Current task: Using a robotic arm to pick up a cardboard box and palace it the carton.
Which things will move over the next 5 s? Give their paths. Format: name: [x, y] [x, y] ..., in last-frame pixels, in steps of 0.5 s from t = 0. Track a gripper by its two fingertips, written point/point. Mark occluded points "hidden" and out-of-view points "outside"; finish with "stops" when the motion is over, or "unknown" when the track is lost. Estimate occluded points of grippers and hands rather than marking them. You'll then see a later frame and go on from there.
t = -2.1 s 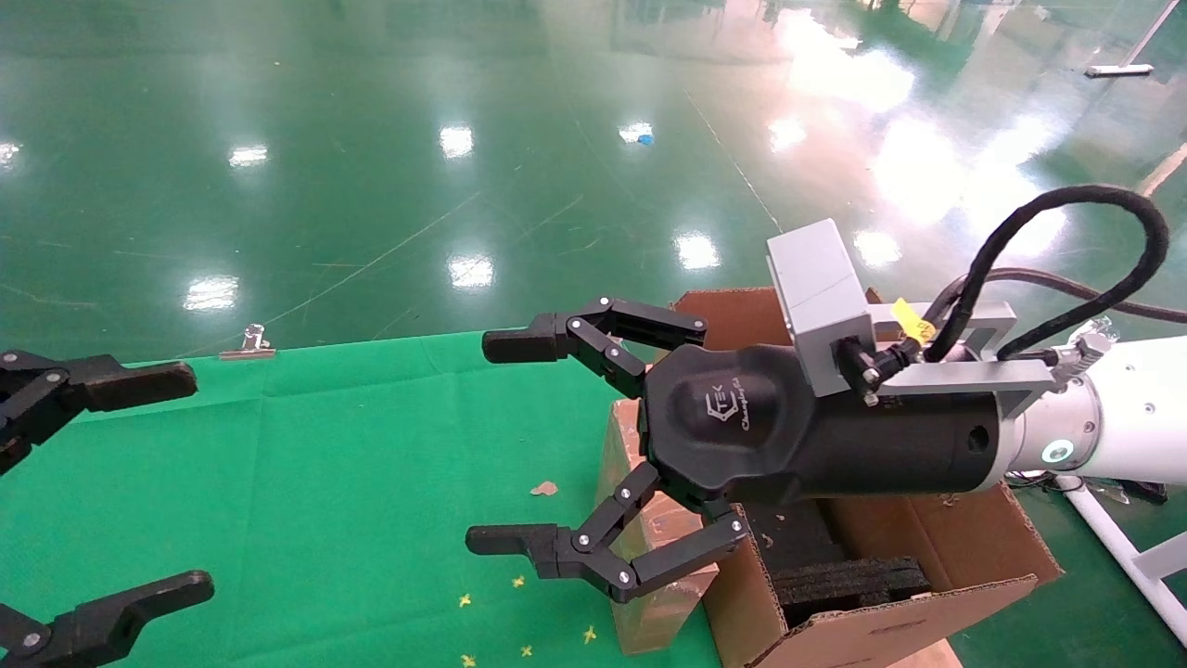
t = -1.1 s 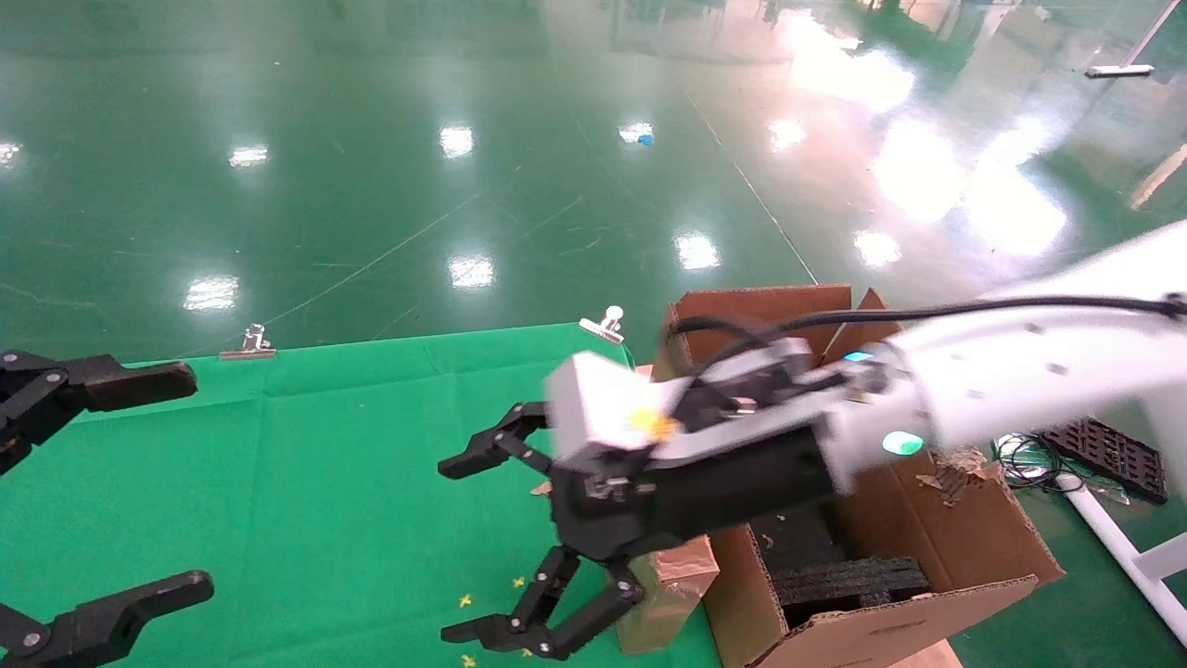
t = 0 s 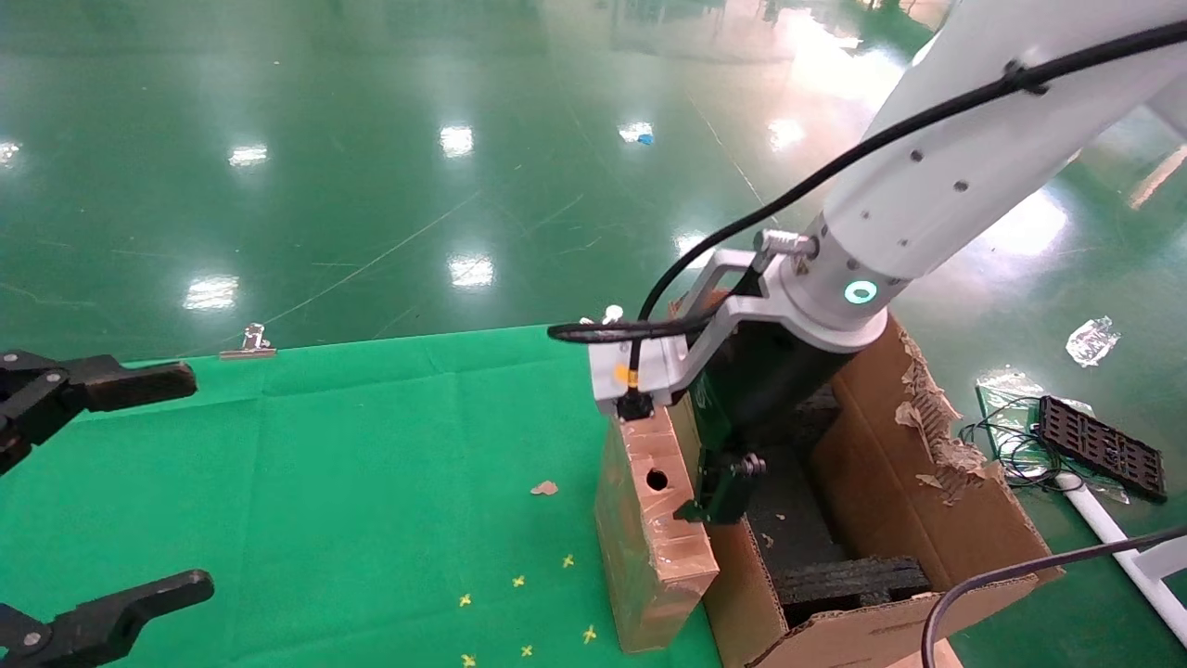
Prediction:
small taped cardboard box: [651, 525] [651, 525] [651, 525] [651, 525] [651, 525] [657, 527] [629, 445] [738, 274] [890, 371] [900, 436] [887, 463]
robot's left gripper: outside/[42, 469] outside/[42, 469] outside/[42, 469] outside/[42, 469] outside/[44, 470] [69, 653]/[61, 480] [96, 598]/[90, 511] [103, 562]/[102, 539] [103, 556]/[103, 545] [102, 575]/[99, 528] [85, 625]/[78, 494]
robot's right gripper: [669, 513]/[652, 426] [672, 514]/[672, 431] [636, 502]/[683, 453] [624, 539]/[676, 497] [632, 542]/[680, 501] [646, 545]/[678, 515] [651, 429]/[665, 415] [799, 265]/[811, 258] [892, 369]/[906, 365] [908, 435]/[923, 432] [893, 469]/[907, 466]

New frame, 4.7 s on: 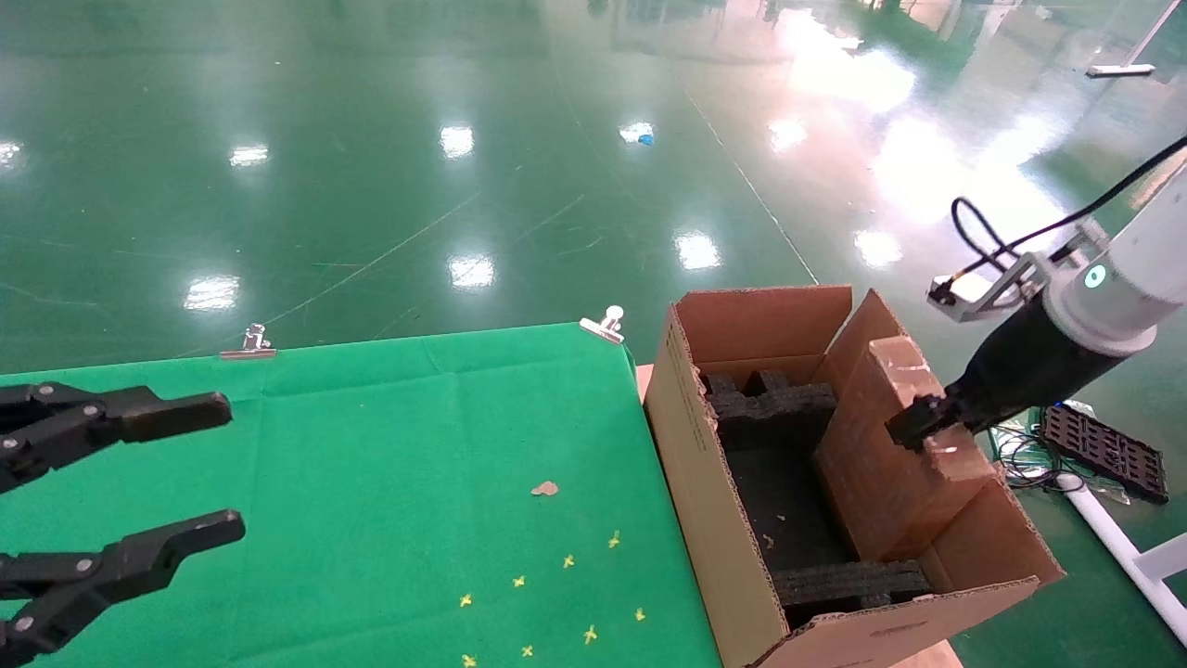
small taped cardboard box: [900, 453] [879, 470] [869, 467] [868, 469] [847, 498] [825, 527] stops
robot's left gripper: [98, 592]/[93, 515] [73, 647]/[65, 483] outside/[45, 471] stops
robot's right gripper: [905, 451]/[920, 448] [884, 472]/[897, 470] [872, 466]/[884, 464] [869, 475]/[887, 472] [854, 463]/[893, 455] [829, 385]/[882, 370] [773, 346]/[822, 323] [624, 418]/[660, 385] [522, 460]/[549, 404] [484, 490]/[500, 392] [495, 544]/[500, 391]

